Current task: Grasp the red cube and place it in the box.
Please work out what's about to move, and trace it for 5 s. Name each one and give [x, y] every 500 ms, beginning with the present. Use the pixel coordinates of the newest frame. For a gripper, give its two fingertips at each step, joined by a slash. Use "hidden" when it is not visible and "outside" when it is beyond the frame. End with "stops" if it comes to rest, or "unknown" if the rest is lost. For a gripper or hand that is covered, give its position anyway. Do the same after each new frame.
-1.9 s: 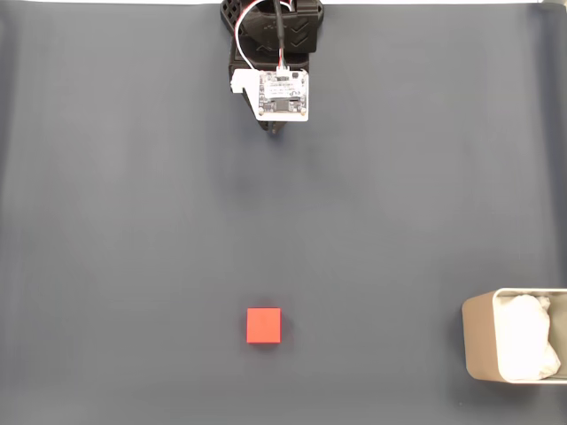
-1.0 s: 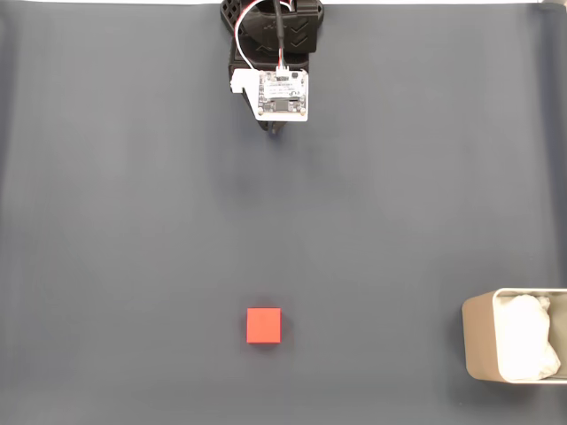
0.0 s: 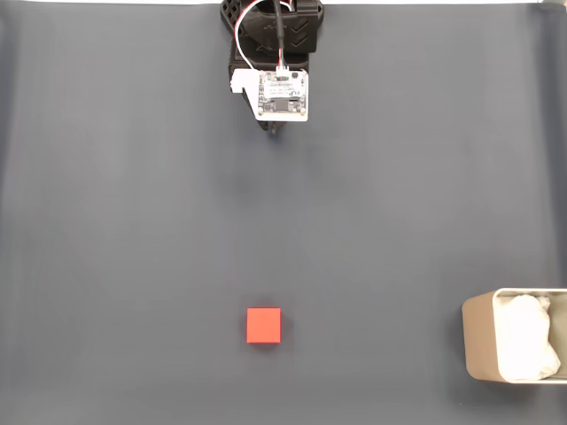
black robot gripper: [267, 130]/[275, 132] [266, 137]/[275, 139] [266, 163]/[277, 165] [266, 177]/[277, 180] [267, 192]/[278, 194] [266, 211]/[288, 215] [265, 234]/[304, 240] [255, 255]/[309, 258] [251, 278]/[313, 278] [252, 301]/[320, 299] [248, 317]/[323, 314]

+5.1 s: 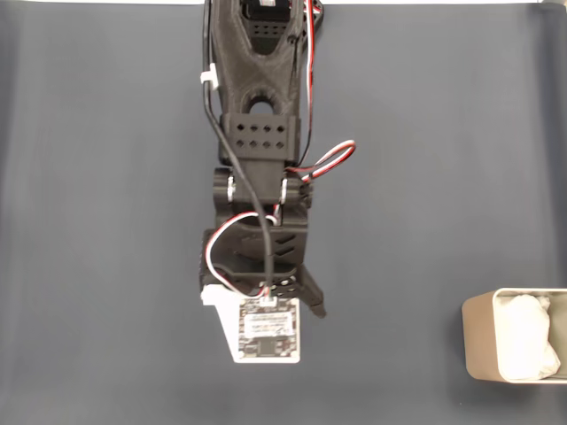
black robot gripper: [247, 320]/[322, 316] [238, 322]/[314, 322] [240, 324]/[316, 322] [245, 327]/[321, 321] [250, 329]/[324, 322] [250, 329]/[316, 331] [250, 329]/[286, 333] [251, 330]/[284, 331] [254, 332]/[288, 333] [257, 336]/[293, 336] [293, 341]/[335, 339]

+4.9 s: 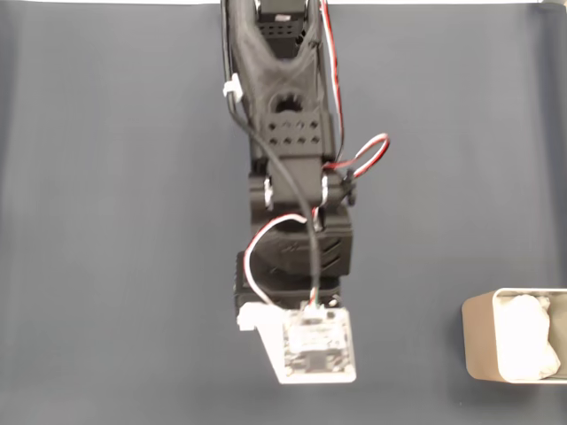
red cube: hidden [382, 336] [459, 310] [493, 311] [518, 320] [538, 327] [544, 327] [549, 327] [549, 327] [549, 331] [554, 338]
black robot gripper: [277, 339]/[318, 339] [358, 348]/[405, 337] [436, 327]/[483, 307] [472, 330]/[517, 306] [498, 339]/[540, 313] [520, 346]/[560, 319] [527, 347]/[563, 317] [534, 347]/[565, 316] [534, 348]/[565, 317] [534, 350]/[565, 319] [539, 358]/[565, 321]

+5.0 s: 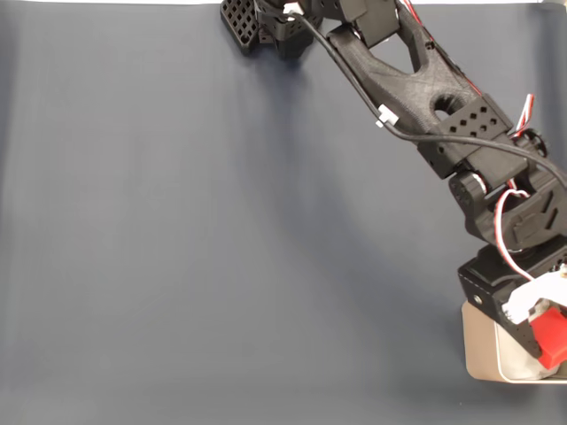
red cube: [554, 338] [518, 351] [509, 338] stops
black robot gripper: [539, 358]/[565, 321] [538, 357]/[565, 305] [525, 354]/[565, 305] [528, 355]/[565, 307] [531, 356]/[565, 309] [479, 337]/[510, 299] [393, 303]/[416, 281] [306, 269]/[322, 263] [270, 231]/[282, 231] [269, 189]/[279, 190] [267, 147]/[276, 148]

